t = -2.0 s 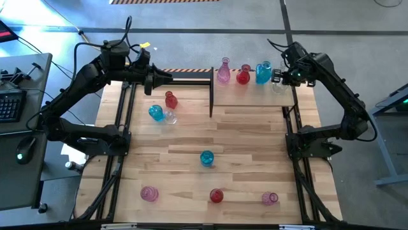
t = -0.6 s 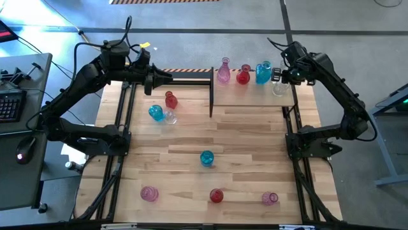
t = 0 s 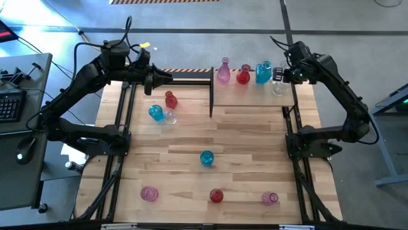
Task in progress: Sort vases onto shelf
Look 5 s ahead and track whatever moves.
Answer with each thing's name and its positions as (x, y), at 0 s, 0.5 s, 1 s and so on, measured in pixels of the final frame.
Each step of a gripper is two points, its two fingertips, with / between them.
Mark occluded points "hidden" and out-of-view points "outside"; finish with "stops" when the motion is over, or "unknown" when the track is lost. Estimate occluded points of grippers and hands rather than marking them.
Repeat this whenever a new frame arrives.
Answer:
robot's left gripper: (172, 76)/(173, 79) (172, 76)/(173, 79) (172, 76)/(173, 79) (172, 76)/(173, 79) (172, 76)/(173, 79) (166, 91)/(167, 94) (152, 101)/(154, 104) (147, 105)/(150, 108) (150, 108)/(153, 111) stops
robot's right gripper: (286, 79)/(289, 79) (279, 81)/(281, 81) (267, 86)/(269, 86) (260, 90)/(262, 89) (255, 95)/(257, 95) (246, 104)/(248, 104) (240, 112)/(242, 112) stops

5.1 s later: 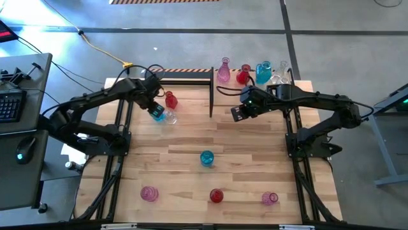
blue glass vase: (157, 113) (157, 113) (158, 113) (158, 113) (158, 113) (156, 112) (155, 111) (154, 109) (156, 104) (162, 93) (169, 86)
robot's left gripper: (151, 107)/(155, 109) (152, 108)/(156, 110) (154, 108)/(156, 109) (154, 108)/(155, 109) (155, 107)/(156, 107) (153, 108)/(153, 109) (151, 108)/(151, 108) (149, 106)/(150, 107) (149, 100)/(150, 101) (152, 87)/(152, 87) (161, 83)/(162, 83)
robot's right gripper: (238, 113)/(240, 113) (238, 113)/(240, 113) (238, 113)/(240, 113) (238, 115)/(243, 114) (233, 118)/(247, 115) (233, 119)/(246, 115) (233, 118)/(246, 115) (232, 114)/(246, 111) (233, 108)/(247, 105) (233, 107)/(248, 104) (234, 106)/(248, 102)

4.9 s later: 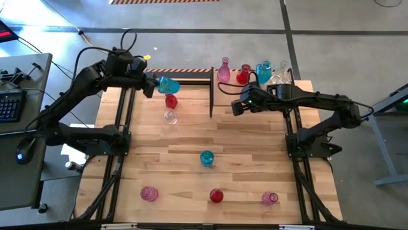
blue glass vase: (166, 85) (178, 92) (187, 101) (189, 115) (189, 128) (188, 139) (188, 143) (191, 143) (196, 144) (199, 144) (200, 144)
robot's left gripper: (159, 83)/(160, 83) (172, 86)/(172, 87) (180, 98)/(180, 98) (182, 110)/(182, 111) (182, 123)/(182, 124) (181, 133)/(181, 134) (181, 137)/(181, 137) (184, 136)/(184, 137) (191, 138)/(191, 139) stops
robot's right gripper: (234, 106)/(248, 102) (234, 105)/(249, 101) (229, 112)/(241, 104) (215, 119)/(223, 108) (206, 129)/(212, 117) (196, 137)/(200, 123) (192, 141)/(195, 126) (189, 144)/(192, 129) (192, 148)/(195, 133) (195, 152)/(198, 138) (196, 152)/(198, 138)

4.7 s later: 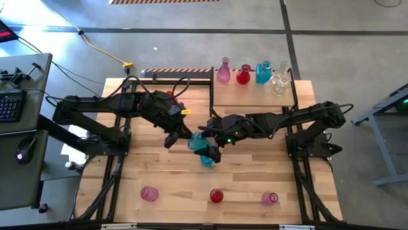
blue glass vase: (200, 144) (200, 144) (200, 144) (201, 144) (201, 143) (200, 141) (203, 136) (217, 123) (242, 105) (267, 92) (288, 83)
robot's left gripper: (193, 137)/(193, 138) (193, 137)/(193, 138) (194, 136)/(194, 137) (195, 138)/(195, 139) (194, 133)/(195, 137) (191, 130)/(191, 133) (186, 120)/(186, 123) (185, 111)/(185, 114) (184, 103)/(185, 106) (186, 93)/(186, 96) (185, 90)/(185, 92)
robot's right gripper: (195, 152)/(198, 137) (196, 151)/(198, 139) (196, 150)/(198, 140) (197, 151)/(199, 141) (197, 150)/(199, 140) (197, 149)/(200, 139) (197, 147)/(200, 137) (212, 129)/(215, 118) (240, 109)/(243, 97) (266, 94)/(273, 83) (280, 88)/(288, 79)

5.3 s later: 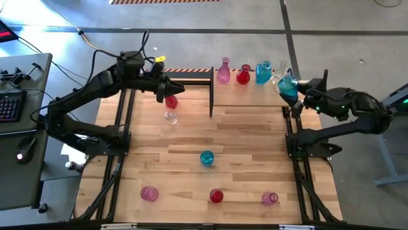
blue glass vase: (288, 88) (282, 93) (276, 96) (275, 97) (271, 98) (270, 98) (270, 98) (270, 97) (269, 95) (268, 92) (266, 89)
robot's right gripper: (280, 93)/(288, 85) (274, 97)/(282, 91) (268, 99)/(276, 94) (266, 99)/(275, 95) (261, 100)/(271, 96) (262, 98)/(273, 96) (261, 95)/(272, 95) (261, 94)/(272, 95) (261, 91)/(272, 93) (259, 88)/(270, 89) (258, 86)/(270, 88)

